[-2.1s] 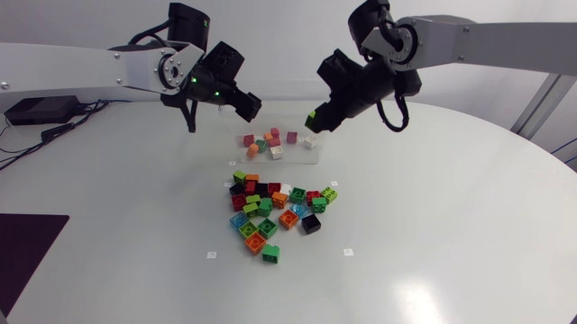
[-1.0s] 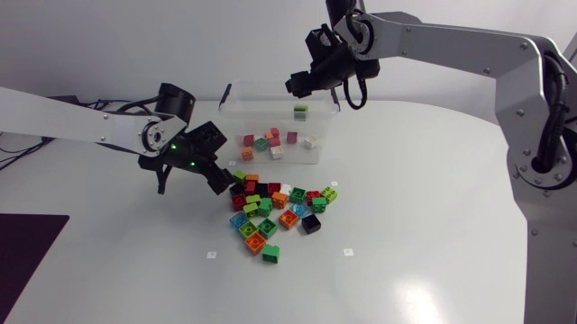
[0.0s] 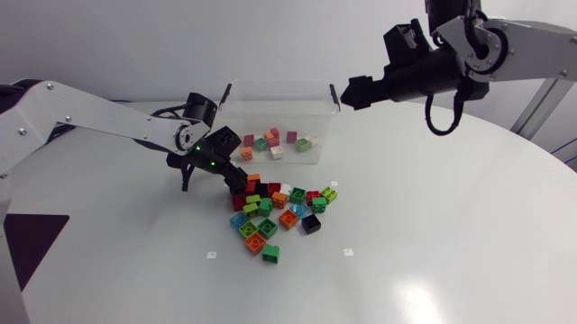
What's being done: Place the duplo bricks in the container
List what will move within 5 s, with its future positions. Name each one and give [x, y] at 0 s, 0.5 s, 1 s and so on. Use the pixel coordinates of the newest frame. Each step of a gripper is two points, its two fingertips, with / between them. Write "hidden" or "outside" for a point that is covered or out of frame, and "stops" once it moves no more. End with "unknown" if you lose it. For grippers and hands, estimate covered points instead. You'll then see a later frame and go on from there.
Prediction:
lime green brick: hidden [243, 178] [236, 162] [226, 135] [233, 108] [247, 84] [264, 112] [278, 150] stops
lime green brick: [329, 194] [329, 194] [329, 194] [329, 194] hidden [330, 195] [331, 153] [314, 109] [300, 97] [299, 116] [299, 135]
white brick: [277, 152] [277, 152] [277, 152] [277, 152] [277, 152] [277, 152] [283, 152] [292, 152] stops
robot's left gripper: [230, 167]/[247, 184] [235, 174]/[245, 185] [230, 169]/[237, 175] [222, 134]/[230, 142] [228, 108]/[237, 115] [240, 83]/[250, 89] [243, 85]/[263, 97] [210, 92]/[236, 116] [205, 145]/[218, 175] [216, 173]/[226, 201] [231, 182]/[240, 210]
robot's right gripper: [338, 104]/[369, 98] [340, 157]/[369, 147] [329, 199]/[352, 184] [325, 201]/[346, 186] [322, 202]/[337, 190] [327, 197]/[335, 191] [329, 159]/[338, 153] [310, 99]/[320, 95] [287, 94]/[298, 90] [277, 99]/[295, 93] [282, 102]/[310, 92]

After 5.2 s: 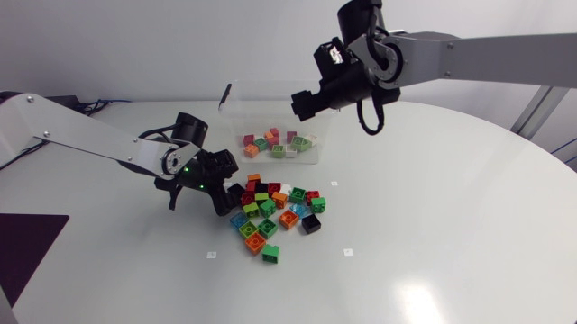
lime green brick: [298, 143] [298, 143] [298, 143] [298, 143] [298, 143] [298, 143] [298, 143] [298, 143] [298, 143] [303, 148] [309, 153]
black brick: [236, 190] [234, 190] [228, 185] [217, 154] [225, 127] [238, 104] [248, 100] [253, 123] [259, 147] [260, 152] [260, 152]
green brick: [318, 204] [318, 204] [318, 204] [318, 204] [320, 204] [328, 191] [329, 169] [314, 137] [299, 105] [293, 114] [290, 135]
robot's left gripper: [231, 180]/[242, 207] [232, 186]/[240, 201] [227, 186]/[232, 195] [214, 151]/[220, 161] [221, 131]/[229, 140] [233, 96]/[242, 104] [251, 96]/[260, 102] [237, 94]/[261, 111] [213, 139]/[231, 167] [213, 182]/[225, 214] [224, 204]/[233, 237]
robot's right gripper: [293, 115]/[322, 104] [319, 167]/[350, 154] [314, 200]/[345, 191] [308, 208]/[333, 201] [312, 211]/[329, 207] [320, 206]/[331, 203] [327, 174]/[340, 172] [313, 115]/[326, 114] [291, 101]/[303, 100] [282, 93]/[293, 92] [277, 101]/[304, 97]

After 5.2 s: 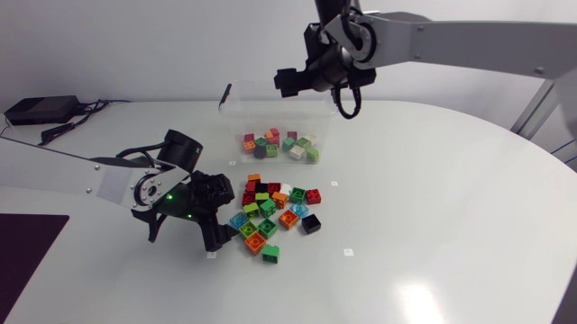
translucent blue brick: [239, 221] [238, 219] [237, 217] [234, 210] [230, 175] [238, 131] [252, 101] [258, 102] [271, 142] [277, 140] [277, 140]
black brick: [311, 223] hidden hidden hidden [311, 223] [314, 223] [328, 195] [327, 152] [317, 116] [312, 103] [303, 88]
robot's left gripper: [229, 205]/[238, 238] [232, 206]/[243, 237] [235, 209]/[244, 229] [232, 209]/[237, 220] [226, 177]/[232, 188] [233, 129]/[242, 139] [249, 103]/[258, 110] [252, 91]/[261, 96] [240, 90]/[265, 105] [223, 113]/[248, 139] [236, 177]/[251, 211]
robot's right gripper: [283, 94]/[315, 90] [306, 128]/[340, 121] [306, 202]/[338, 186] [303, 238]/[330, 221] [301, 232]/[323, 219] [306, 227]/[316, 221] [321, 199]/[331, 194] [317, 153]/[328, 149] [307, 119]/[319, 116] [303, 104]/[314, 102] [295, 89]/[306, 87]

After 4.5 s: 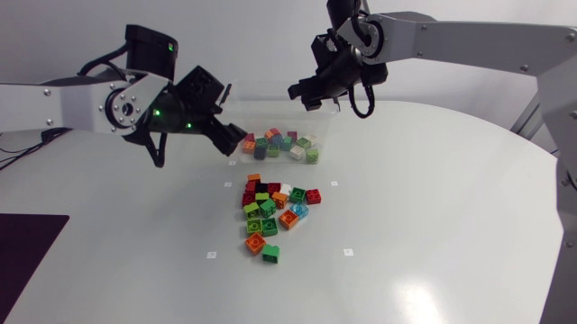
black brick: [312, 103] [303, 88] [290, 129] [272, 150] stops
orange brick: [255, 242] [255, 242] [255, 242] [256, 242] [255, 242] [246, 239] [233, 211] [220, 171] [215, 124] [229, 94] [246, 81]
red brick: [313, 197] [313, 197] [313, 197] [313, 197] [313, 197] [313, 197] [313, 197] [313, 197] [316, 195] [324, 193] [334, 163]
robot's left gripper: [223, 113]/[248, 139] [236, 177]/[251, 211] [242, 211]/[253, 245] [240, 234]/[254, 265] [249, 237]/[260, 260] [243, 243]/[248, 254] [229, 218]/[236, 228] [215, 176]/[223, 186] [212, 130]/[222, 139] [225, 101]/[236, 108] [243, 87]/[253, 92]
robot's right gripper: [303, 104]/[314, 102] [295, 89]/[306, 87] [288, 90]/[313, 86] [299, 102]/[331, 95] [316, 160]/[350, 148] [317, 198]/[347, 186] [307, 203]/[336, 194] [304, 200]/[330, 192] [309, 199]/[324, 194] [319, 196]/[329, 193] [328, 165]/[340, 163]

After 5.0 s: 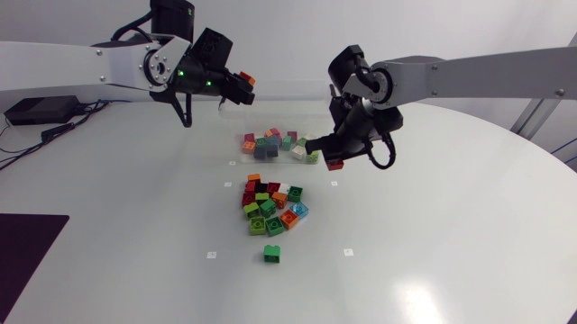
orange brick: [246, 81] [253, 128] [248, 152] stops
red brick: [334, 163] [331, 129] [323, 89] [307, 94] [298, 122] [291, 145] stops
lime green brick: [252, 210] [252, 210] [252, 210] [252, 210] [252, 210] [252, 209] [257, 208] [261, 207] stops
lime green brick: [257, 226] [257, 226] [257, 226] [257, 226] [257, 226] [257, 225] [260, 222] [263, 219] [266, 218] stops
robot's left gripper: [243, 87]/[253, 92] [243, 92]/[266, 105] [219, 103]/[245, 127] [219, 144]/[238, 175] [226, 172]/[238, 207] [237, 201]/[243, 236] [243, 214]/[247, 244] [252, 208]/[256, 231] [252, 216]/[254, 238] [254, 206]/[260, 225] [247, 211]/[257, 226]
robot's right gripper: [328, 165]/[340, 163] [323, 132]/[336, 131] [315, 89]/[328, 88] [299, 88]/[311, 87] [287, 93]/[310, 91] [304, 91]/[337, 88] [328, 144]/[361, 138] [320, 194]/[351, 182] [318, 204]/[347, 190] [316, 216]/[344, 200] [317, 217]/[345, 202]

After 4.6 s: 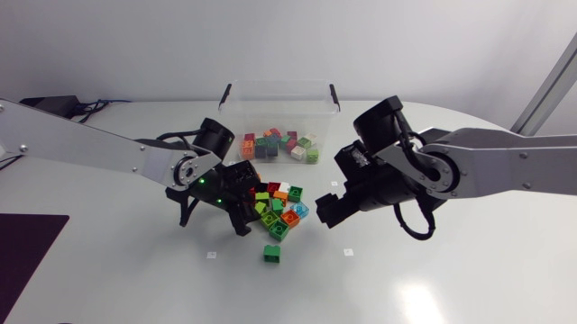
lime green brick: [261, 208] [263, 206] [266, 204] [268, 202] hidden [252, 212] [240, 222] [234, 212] [233, 189] [235, 150] [241, 114]
translucent blue brick: [299, 211] [299, 211] [299, 211] [299, 211] [299, 211] [299, 211] [299, 211] [302, 208] [306, 204] [314, 184] [322, 158]
robot's left gripper: [253, 205]/[260, 223] [244, 209]/[255, 223] [250, 204]/[261, 218] [259, 203]/[271, 217] [264, 203]/[272, 211] [247, 214]/[252, 220] [237, 223]/[241, 231] [233, 221]/[237, 228] [228, 204]/[233, 211] [229, 143]/[235, 150] [238, 101]/[245, 106]
robot's right gripper: [317, 217]/[345, 202] [317, 218]/[345, 202] [318, 218]/[347, 203] [317, 219]/[346, 203] [317, 219]/[346, 203] [302, 221]/[329, 205] [299, 218]/[324, 204] [290, 218]/[316, 203] [298, 213]/[314, 204] [311, 199]/[321, 195] [311, 149]/[323, 146]

